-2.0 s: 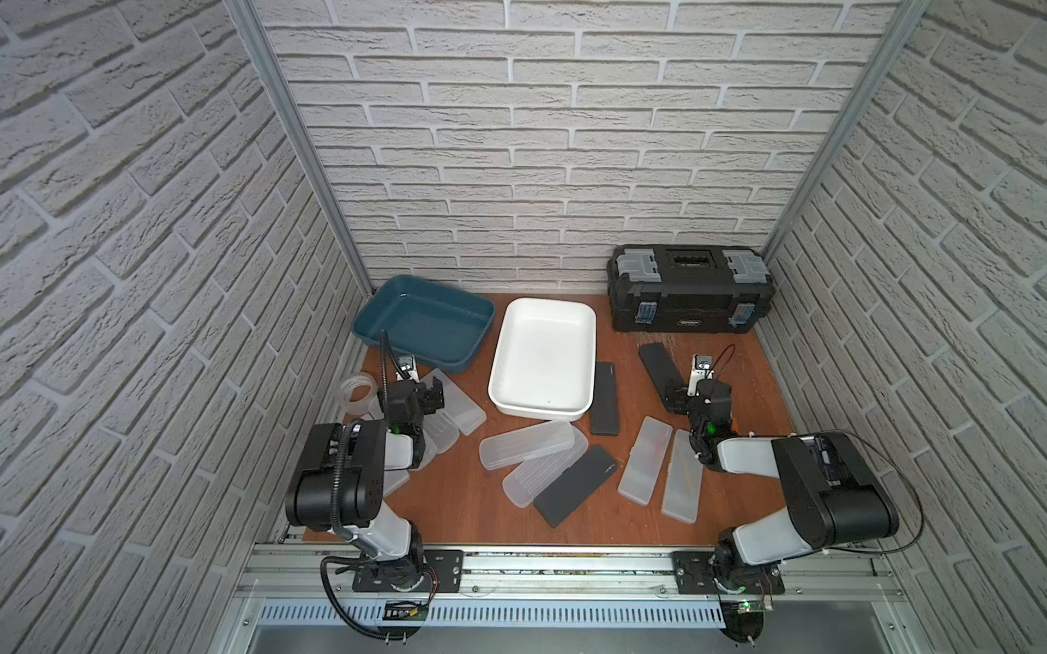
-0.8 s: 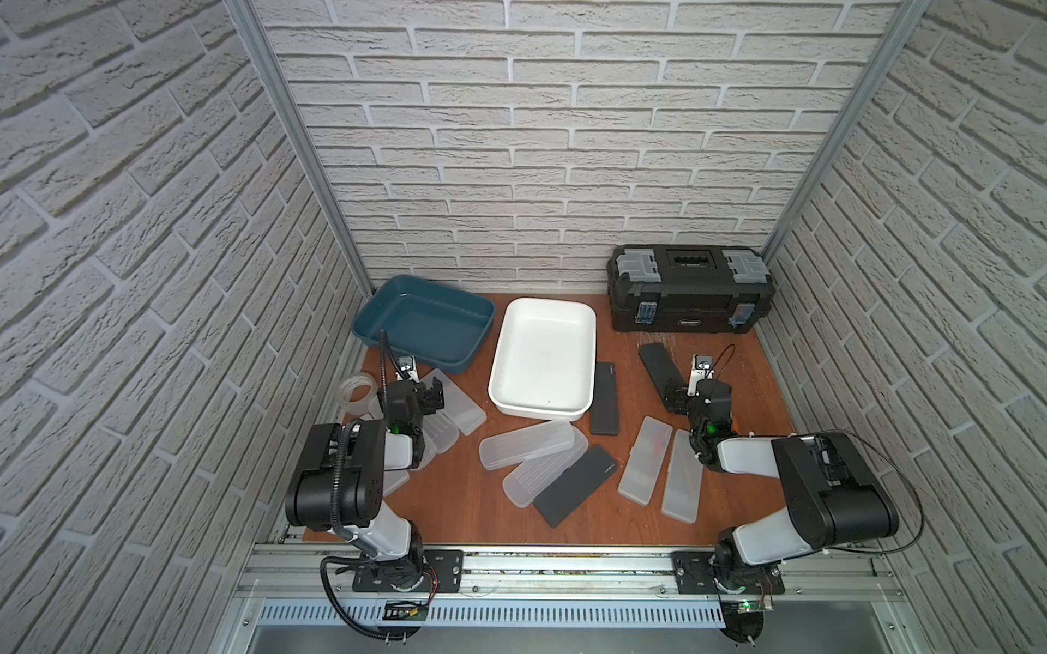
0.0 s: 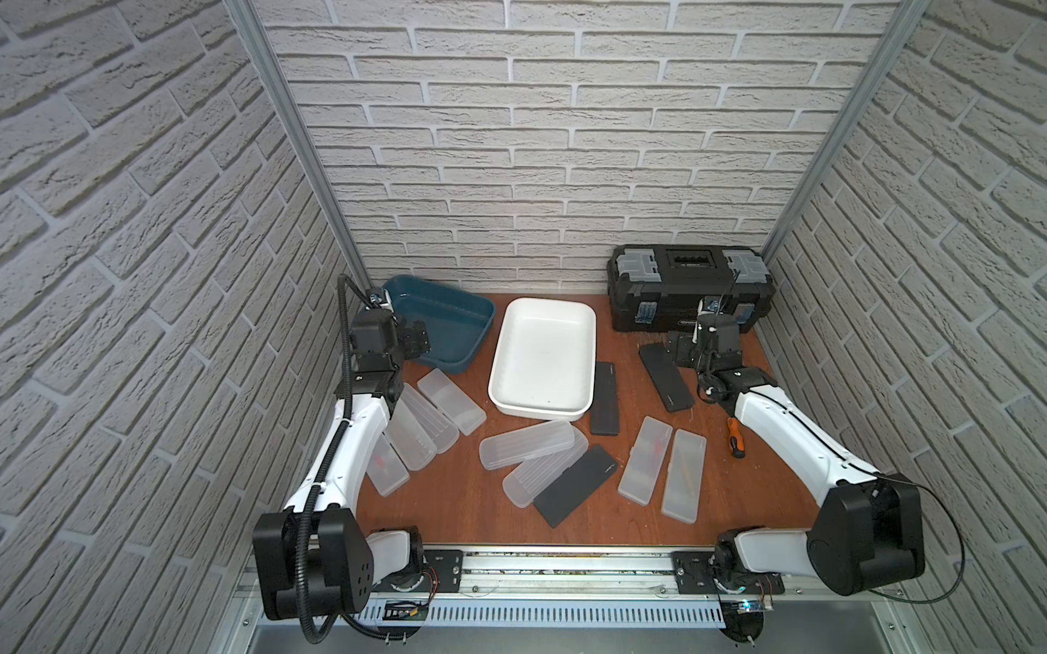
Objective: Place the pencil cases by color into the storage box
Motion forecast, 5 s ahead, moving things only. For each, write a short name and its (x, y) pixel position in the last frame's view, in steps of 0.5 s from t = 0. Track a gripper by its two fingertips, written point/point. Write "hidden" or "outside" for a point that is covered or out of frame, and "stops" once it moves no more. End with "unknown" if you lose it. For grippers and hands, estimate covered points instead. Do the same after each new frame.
robot's left gripper: (373, 332)/(417, 324) (386, 358)/(431, 347) (372, 411)/(414, 390) (376, 437)/(412, 409) (388, 440)/(420, 412) (393, 441)/(426, 417) (392, 448)/(424, 425) (395, 444)/(425, 421) stops
robot's right gripper: (672, 337)/(715, 341) (619, 366)/(661, 360) (536, 412)/(573, 388) (520, 447)/(550, 410) (519, 445)/(547, 407) (520, 434)/(549, 399) (527, 434)/(556, 401) stops

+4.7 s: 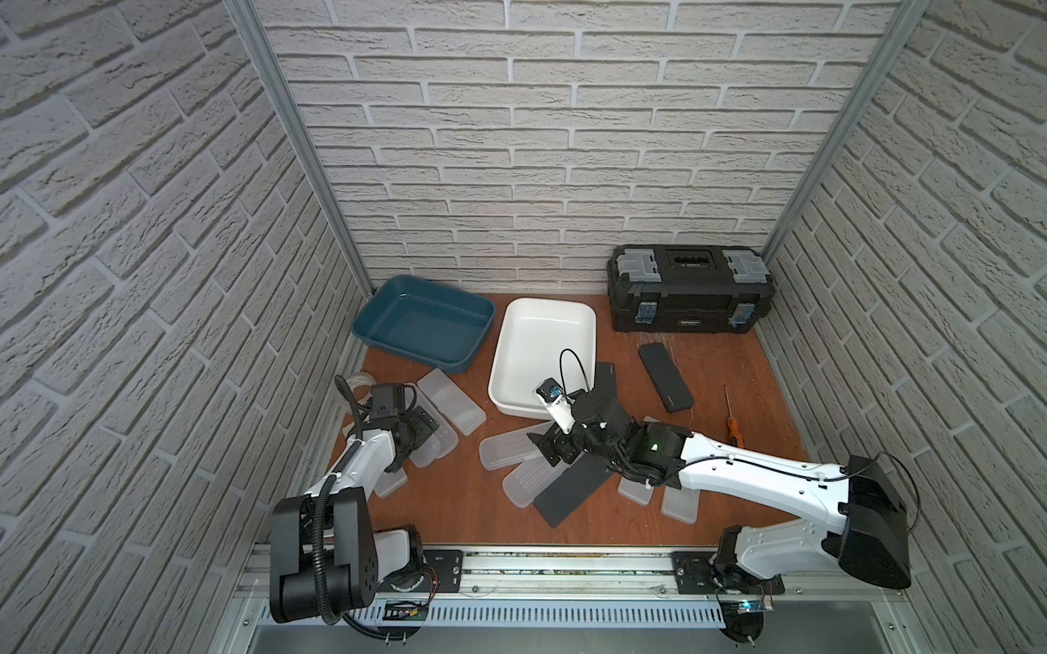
translucent rectangular pencil case: (407, 428) (410, 423) (413, 414) (443, 393) (489, 371) (518, 359) stops
robot's left gripper: (401, 455)/(428, 426) (406, 443)/(425, 419) (406, 430)/(430, 408) (435, 388)/(467, 380) (503, 354)/(532, 359) (506, 369)/(533, 376) (507, 364)/(533, 369) (510, 340)/(546, 344) (398, 336)/(442, 328) (362, 394)/(408, 373) (349, 412)/(394, 386)
robot's right gripper: (529, 433)/(559, 401) (533, 435)/(562, 403) (534, 433)/(564, 401) (553, 406)/(588, 384) (575, 397)/(613, 379) (580, 402)/(617, 383) (580, 407)/(618, 388) (579, 403)/(617, 383) (489, 403)/(522, 376) (414, 444)/(442, 414) (421, 454)/(449, 425)

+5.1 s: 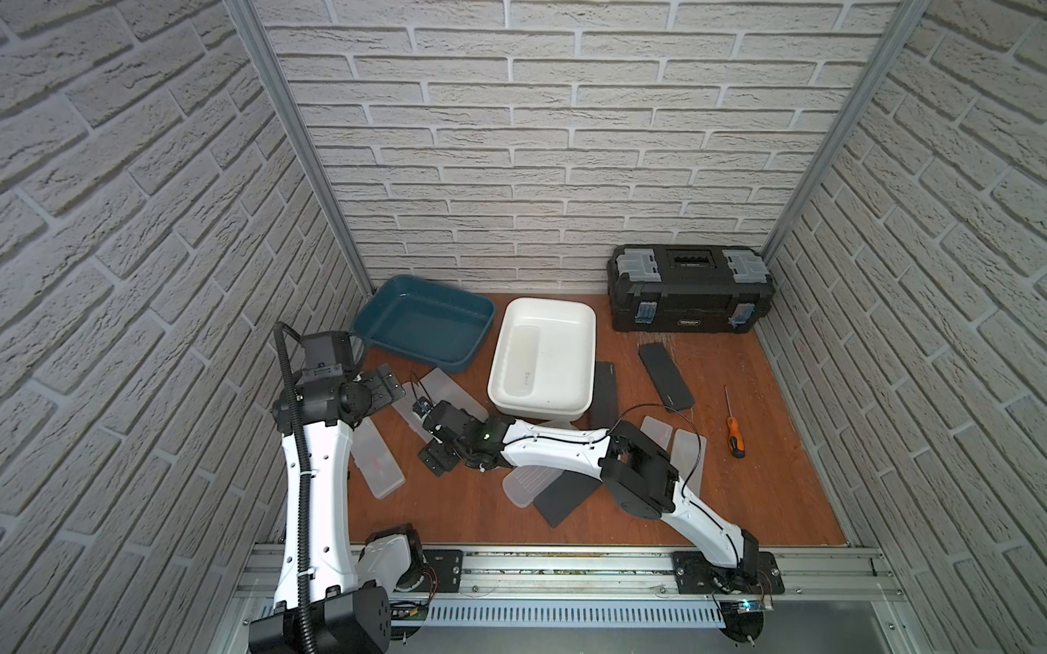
translucent rounded pencil case: (425, 419) (425, 419) (425, 419) (424, 419) (425, 419) (429, 422) (435, 429) (436, 422) (474, 386) (535, 351) (558, 347)
robot's left gripper: (347, 412)/(392, 386) (350, 401)/(387, 368) (336, 391)/(372, 354) (334, 386)/(370, 349) (334, 382)/(370, 345) (336, 379)/(371, 342) (342, 372)/(375, 336) (341, 355)/(379, 324) (350, 341)/(390, 315) (408, 331)/(453, 323) (465, 341)/(508, 350)
robot's right gripper: (423, 454)/(451, 425) (417, 443)/(446, 416) (417, 443)/(447, 419) (415, 436)/(445, 413) (426, 441)/(453, 418) (428, 443)/(452, 421) (451, 458)/(473, 433) (442, 451)/(467, 424) (477, 412)/(505, 390) (538, 357)/(567, 350) (555, 359)/(583, 359)

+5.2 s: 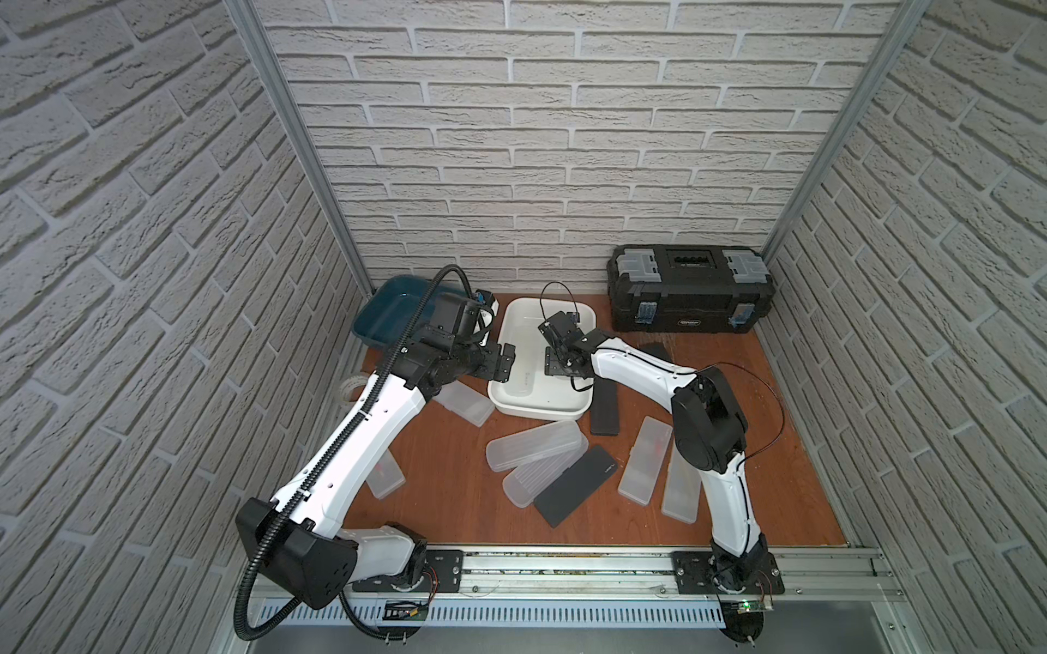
robot's left gripper: (473, 347)/(514, 358) (465, 353)/(508, 365) (455, 358)/(499, 368) (423, 355)/(469, 359) (421, 355)/(466, 360) (440, 354)/(482, 365) (482, 394)/(515, 421) (506, 419)/(527, 457) (516, 426)/(535, 463) (519, 439)/(537, 474) (519, 429)/(537, 460)
robot's right gripper: (555, 361)/(583, 363) (550, 367)/(577, 370) (547, 372)/(574, 376) (538, 371)/(572, 376) (547, 343)/(584, 345) (593, 331)/(635, 324) (632, 367)/(674, 359) (626, 374)/(663, 365) (622, 395)/(653, 375) (618, 398)/(647, 375) (615, 402)/(642, 377)

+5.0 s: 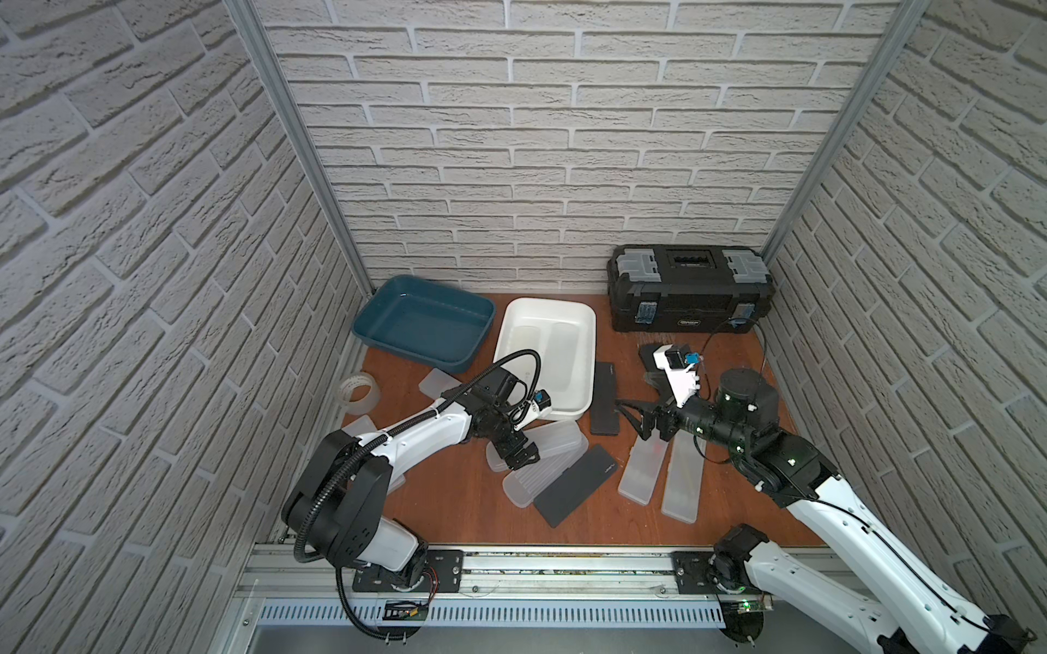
translucent rounded pencil case: (533, 445) (533, 445) (532, 444) (532, 443) (532, 445) (537, 442) (539, 411) (529, 370) (519, 360) stops
robot's left gripper: (519, 429)/(537, 460) (521, 429)/(538, 460) (514, 429)/(528, 462) (514, 432)/(527, 462) (518, 438)/(529, 463) (519, 441)/(530, 472) (530, 397)/(546, 426) (518, 366)/(541, 383) (515, 353)/(540, 363) stops
robot's right gripper: (615, 402)/(642, 377) (613, 403)/(641, 379) (614, 404)/(641, 379) (614, 404)/(642, 378) (614, 403)/(642, 378) (615, 403)/(643, 378) (615, 406)/(643, 379) (609, 417)/(639, 387) (602, 417)/(635, 387) (591, 429)/(624, 396) (589, 429)/(622, 397)

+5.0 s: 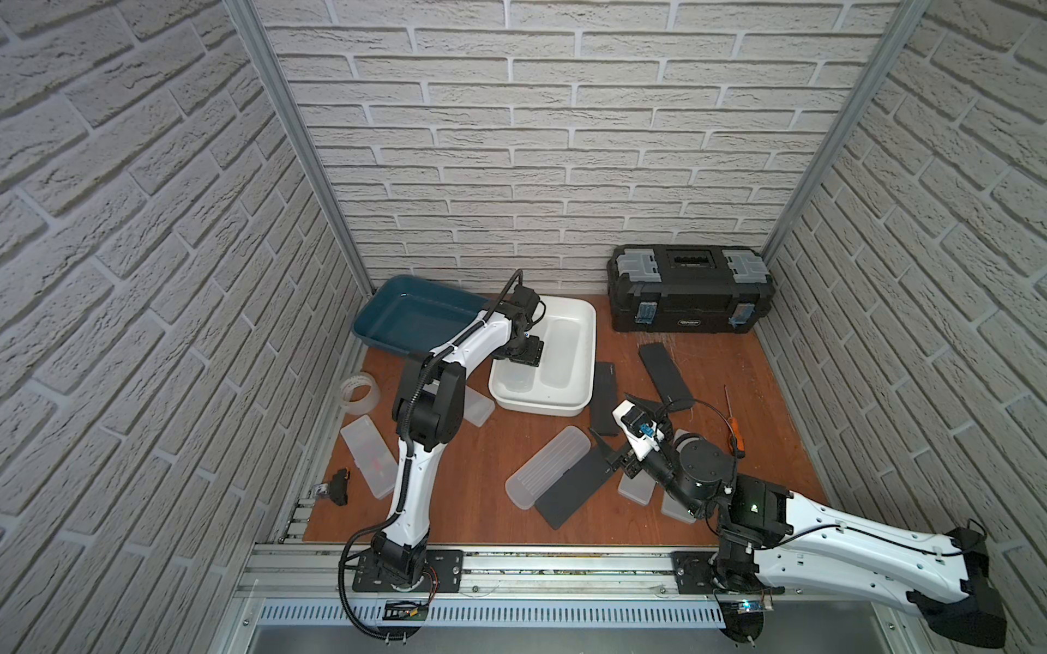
robot's left gripper: (509, 356)/(536, 361) (506, 357)/(533, 361) (504, 356)/(533, 359) (512, 337)/(548, 346) (490, 307)/(532, 314) (475, 343)/(517, 347) (500, 382)/(540, 396) (538, 414)/(567, 445) (556, 423)/(579, 459) stops
robot's right gripper: (589, 429)/(622, 397) (585, 435)/(617, 402) (585, 438)/(617, 404) (587, 436)/(621, 403) (586, 406)/(623, 383) (582, 373)/(619, 363) (627, 387)/(664, 396) (638, 422)/(674, 438) (640, 439)/(674, 457) (633, 445)/(667, 462) (632, 436)/(667, 450)

